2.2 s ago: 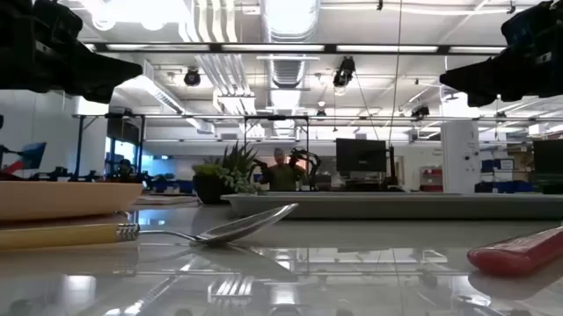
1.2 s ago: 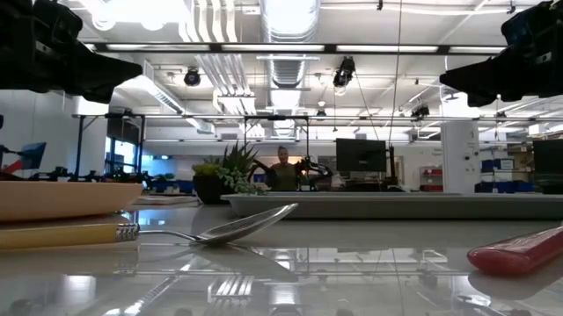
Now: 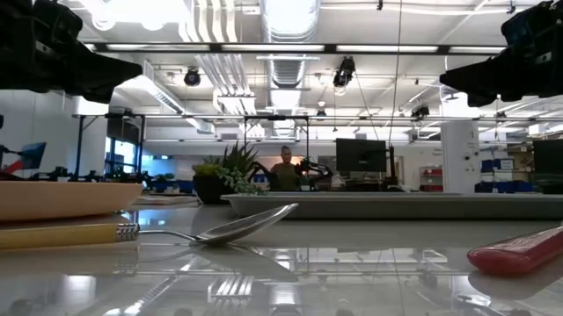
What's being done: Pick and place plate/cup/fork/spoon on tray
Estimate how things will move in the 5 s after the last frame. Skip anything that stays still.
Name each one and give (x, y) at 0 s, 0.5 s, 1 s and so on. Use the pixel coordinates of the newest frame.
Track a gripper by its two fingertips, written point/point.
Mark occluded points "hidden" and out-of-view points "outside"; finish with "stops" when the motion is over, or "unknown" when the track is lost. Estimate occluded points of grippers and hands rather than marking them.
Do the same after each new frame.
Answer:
robot's left gripper: (141, 78)/(141, 78) (141, 78)/(141, 78) (141, 78)/(141, 78) (137, 23)/(137, 23) (135, 15)/(135, 15) (160, 42)/(160, 42) (196, 84)/(196, 84) (137, 144)/(137, 144) (154, 110)/(154, 110) (86, 170)/(86, 170) (87, 162)/(93, 160)
robot's right gripper: (450, 91)/(446, 93) (450, 91)/(446, 93) (448, 83)/(444, 85) (443, 73)/(440, 76) (443, 47)/(440, 50) (444, 29)/(442, 33) (444, 34)/(442, 38) stops

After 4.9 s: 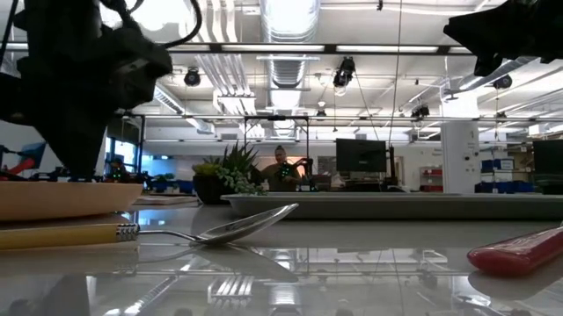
peach plate: (46, 201) (46, 201) (46, 201) (95, 159) (174, 91) (274, 71) (309, 137) (312, 149) (311, 153) (311, 154) (325, 174)
robot's left gripper: (83, 171)/(85, 171) (77, 177)/(98, 171) (84, 199)/(90, 198) (96, 151)/(96, 151) (204, 29)/(204, 29) (289, 23)/(290, 23) (327, 109)/(327, 109) (326, 126)/(326, 126) (327, 136)/(327, 136) (326, 138)/(326, 138) (323, 139)/(327, 139)
robot's right gripper: (443, 34)/(441, 38) (443, 33)/(441, 36) (443, 33)/(441, 36) (443, 33)/(441, 36) (443, 33)/(441, 36) (445, 18)/(443, 22) (449, 18)/(447, 22) stops

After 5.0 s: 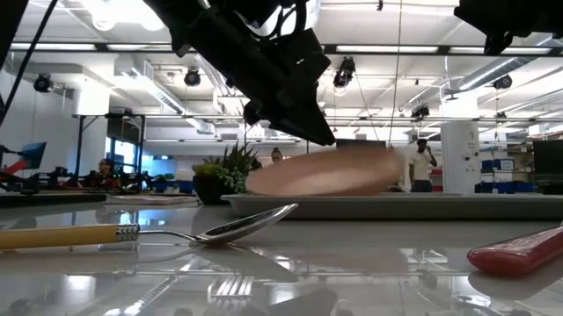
peach plate: (325, 174) (347, 184) (341, 187) (335, 190) (329, 192) stops
robot's left gripper: (323, 139)/(327, 139) (320, 164)/(327, 163) (314, 198)/(316, 198) (285, 179)/(285, 179) (301, 84)/(301, 84) (276, 31)/(276, 31) (223, 22)/(223, 22) (208, 11)/(208, 11) (211, 0)/(211, 0) (203, 17)/(203, 17) (200, 18)/(200, 18)
robot's right gripper: (451, 15)/(449, 18) (451, 15)/(448, 19) (450, 16)/(448, 20) (450, 17)/(448, 21) (444, 13)/(441, 18) outside (388, 14)/(390, 27) outside (502, 156)/(504, 156) (549, 179)/outside (545, 216)/outside

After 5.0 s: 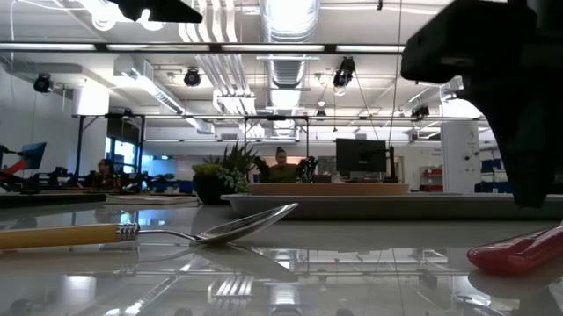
red-handled fork: (533, 248) (549, 253) (554, 238) (551, 209) (518, 112) (461, 91) (433, 121) (464, 166) (475, 186) hidden hidden
robot's right gripper: (545, 216)/outside (560, 252)/outside outside outside (523, 112)/(526, 113) (427, 96)/(428, 97) (420, 125)/(421, 125) (451, 170)/(452, 170) (460, 192)/(462, 192) (462, 202)/(469, 200) (439, 175)/(451, 175)

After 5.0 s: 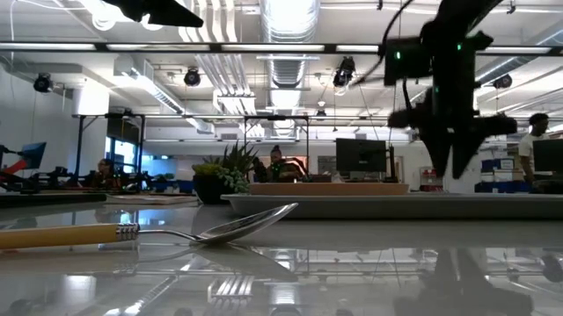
yellow-handled spoon: (141, 232) (141, 232) (141, 232) (141, 232) (141, 232) (141, 232) (141, 232) (140, 231) (139, 211) (148, 118) (191, 69)
robot's left gripper: (201, 23)/(201, 23) (202, 24)/(202, 24) outside (208, 3)/(208, 3) (123, 95)/(123, 95) (95, 162)/(94, 162) (146, 193)/(112, 188) (139, 236)/(114, 239) (121, 258)/(117, 259) (172, 111)/(170, 108) outside
robot's right gripper: (439, 175)/(451, 175) (391, 105)/(397, 108) (404, 88)/(404, 88) (364, 57)/(364, 57) (367, 16)/(367, 16) (380, 37)/(380, 37) (379, 35)/(379, 35) (379, 35)/(379, 35) (381, 39)/(381, 39) (379, 37)/(379, 37) (352, 15)/(351, 18)

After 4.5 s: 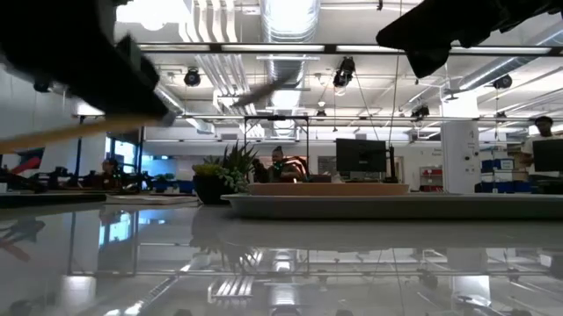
yellow-handled spoon: (148, 118) (191, 69) (234, 19) (233, 21) (234, 26) (247, 36) (259, 46) (341, 93) (422, 140) (441, 172) (441, 190)
robot's left gripper: (172, 111)/(170, 108) outside (240, 13)/(242, 13) (240, 14)/(242, 13) (239, 18)/(241, 17) (239, 18)/(242, 17) outside outside outside stops
robot's right gripper: (379, 37)/(379, 37) (352, 15)/(351, 18) (312, 0)/(319, 24) outside/(287, 6) outside/(269, 2) outside (272, 9)/(272, 9) (370, 77)/(370, 77) (408, 133)/(408, 133) (415, 166)/(415, 166) (412, 189)/(412, 189)

